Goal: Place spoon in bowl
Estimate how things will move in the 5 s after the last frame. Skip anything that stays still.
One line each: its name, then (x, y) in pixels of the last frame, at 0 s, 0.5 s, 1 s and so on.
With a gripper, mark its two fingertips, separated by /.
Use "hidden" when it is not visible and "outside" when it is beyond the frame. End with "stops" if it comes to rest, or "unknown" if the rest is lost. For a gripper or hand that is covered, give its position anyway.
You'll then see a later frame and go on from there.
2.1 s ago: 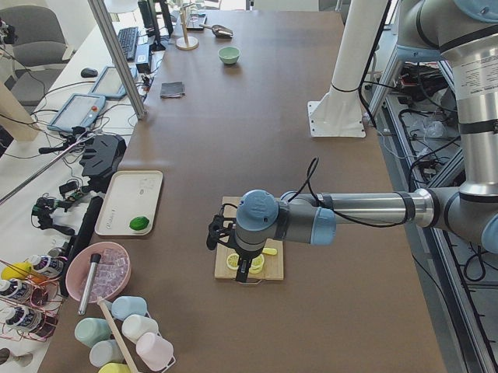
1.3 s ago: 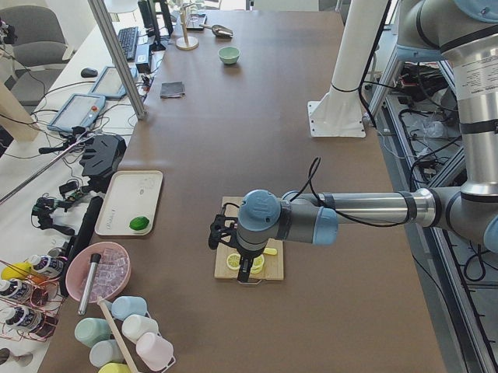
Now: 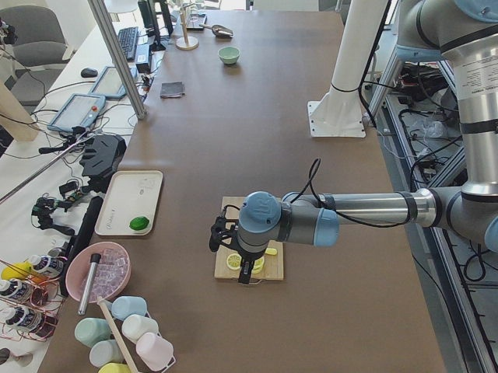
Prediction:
green bowl: (229, 55) (229, 55) (229, 55) (229, 55) (229, 55) (229, 55) (229, 56) (235, 64) (240, 72) (245, 80) (253, 89)
left gripper: (244, 284)/(245, 280) (242, 283)/(244, 279) (241, 281)/(242, 278) (240, 281)/(241, 277) (240, 281)/(242, 277) (241, 282)/(242, 278) (241, 281)/(243, 277) (243, 269)/(244, 265) (245, 257)/(246, 254) (247, 246)/(248, 242) (248, 239)/(249, 235)
right gripper: outside outside outside (241, 30)/(241, 28) (238, 37)/(238, 35) (235, 45)/(236, 43) (233, 53)/(234, 51) (239, 61)/(239, 58) (244, 69)/(245, 66) (249, 76)/(250, 74) (257, 85)/(258, 82)

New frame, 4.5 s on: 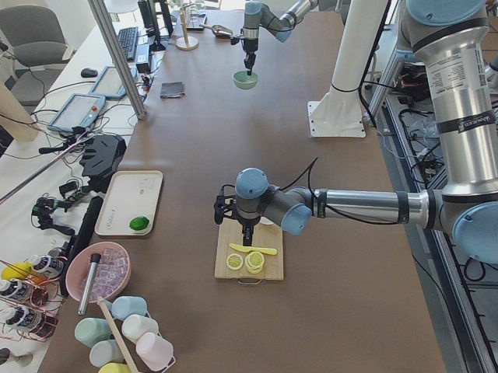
green bowl: (245, 79) (253, 88) (261, 98) (268, 106) stops
white spoon: (258, 219) (258, 219) (258, 219) (258, 219) (258, 218) (257, 209) (256, 200) (253, 168) (256, 128) (264, 108) (264, 111)
left gripper: (247, 246)/(247, 242) (248, 240)/(249, 236) (249, 233)/(250, 229) (250, 227)/(250, 223) (249, 225)/(250, 222) (249, 215)/(249, 213) (248, 206)/(248, 203) (247, 174)/(247, 171) (251, 132)/(252, 130) (260, 112)/(261, 109) (259, 116)/(260, 114)
right gripper: (249, 76)/(250, 74) (257, 84)/(258, 82) (265, 93)/(265, 90) (271, 100)/(272, 97) (271, 101)/(271, 98) (268, 95)/(270, 93) (266, 89)/(268, 87) (259, 77)/(261, 76) (250, 61)/(251, 60) (245, 48)/(246, 46) (244, 42)/(245, 40)

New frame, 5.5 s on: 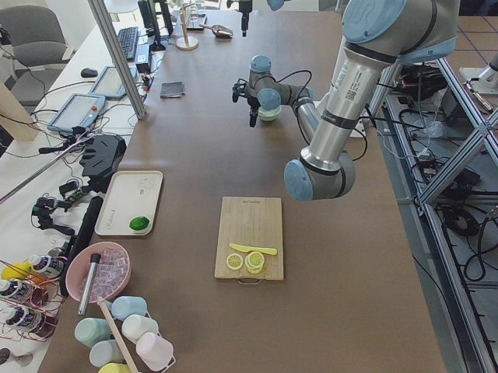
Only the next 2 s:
left gripper: (252, 127)/(254, 124) (221, 176)/(224, 178) (220, 211)/(223, 213) (223, 244)/(226, 245) (226, 274)/(229, 275)
right gripper: (244, 37)/(244, 35) (239, 20)/(239, 18) outside outside outside

